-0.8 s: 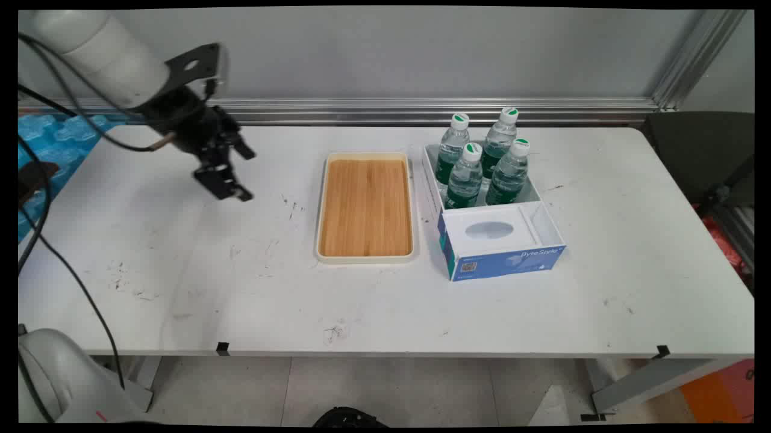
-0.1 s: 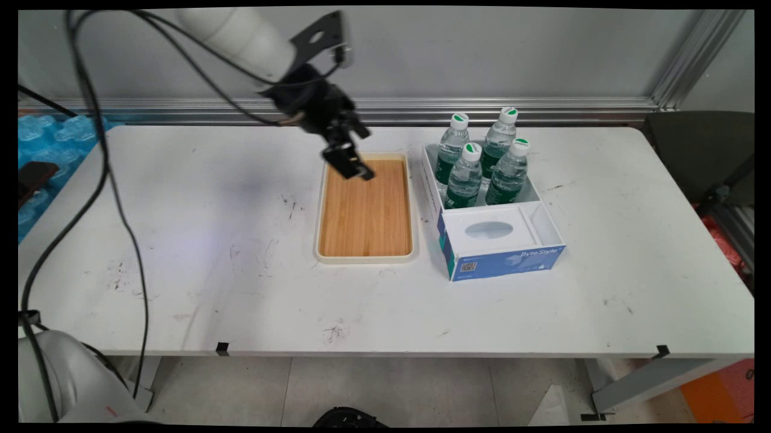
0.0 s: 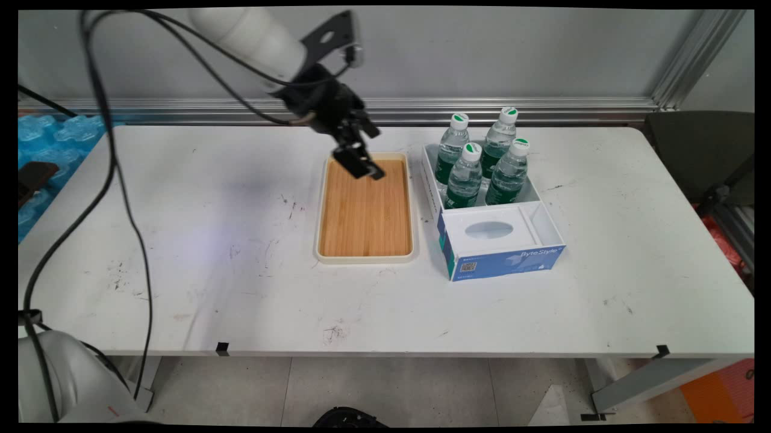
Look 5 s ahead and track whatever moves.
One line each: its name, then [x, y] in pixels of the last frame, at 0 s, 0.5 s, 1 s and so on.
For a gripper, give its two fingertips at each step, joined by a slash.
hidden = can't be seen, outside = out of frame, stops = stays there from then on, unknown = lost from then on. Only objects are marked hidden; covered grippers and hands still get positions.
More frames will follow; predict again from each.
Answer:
water bottle with green label: [463, 184] [463, 184] [463, 184] [463, 184] [463, 184] [466, 182] [470, 163] [444, 150] [393, 158] [378, 171] [381, 179]
black robot gripper: [382, 176]/[377, 133] [423, 178]/[416, 137] [460, 181]/[452, 142] [467, 188]/[460, 149] [474, 191]/[467, 155] [480, 187]/[474, 164] [486, 166]/[480, 145] [456, 153]/[451, 130] [404, 162]/[403, 140] [389, 177]/[388, 154] [392, 184]/[392, 163]

